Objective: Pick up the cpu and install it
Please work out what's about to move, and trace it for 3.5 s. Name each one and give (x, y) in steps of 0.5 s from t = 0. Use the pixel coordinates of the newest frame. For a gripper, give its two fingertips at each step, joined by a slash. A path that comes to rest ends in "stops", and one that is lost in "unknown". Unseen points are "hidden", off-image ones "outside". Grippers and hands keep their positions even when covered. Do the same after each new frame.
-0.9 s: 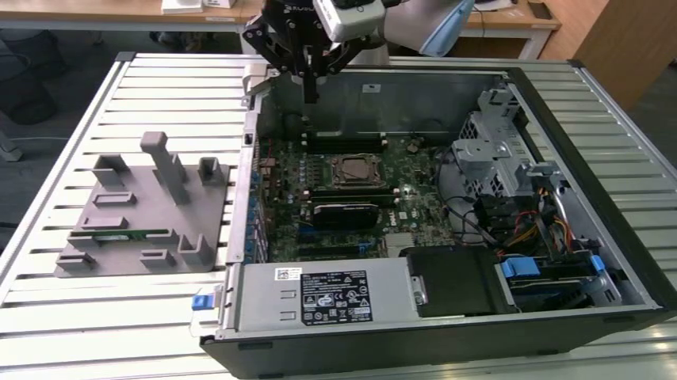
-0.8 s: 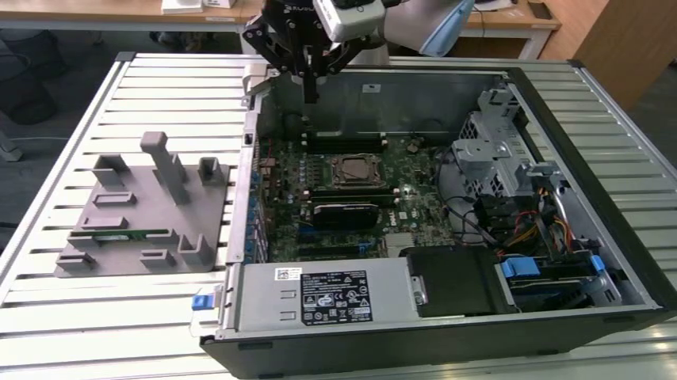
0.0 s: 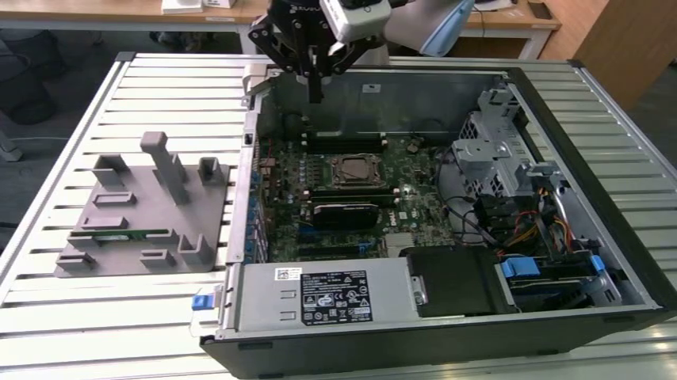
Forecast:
gripper: (316, 105)/(316, 105) (318, 105)/(317, 105) (319, 106)/(318, 106) (319, 107)/(319, 107) (319, 110)/(319, 110) (321, 112)/(320, 112) (325, 114)/(325, 114) (328, 115)/(327, 115)

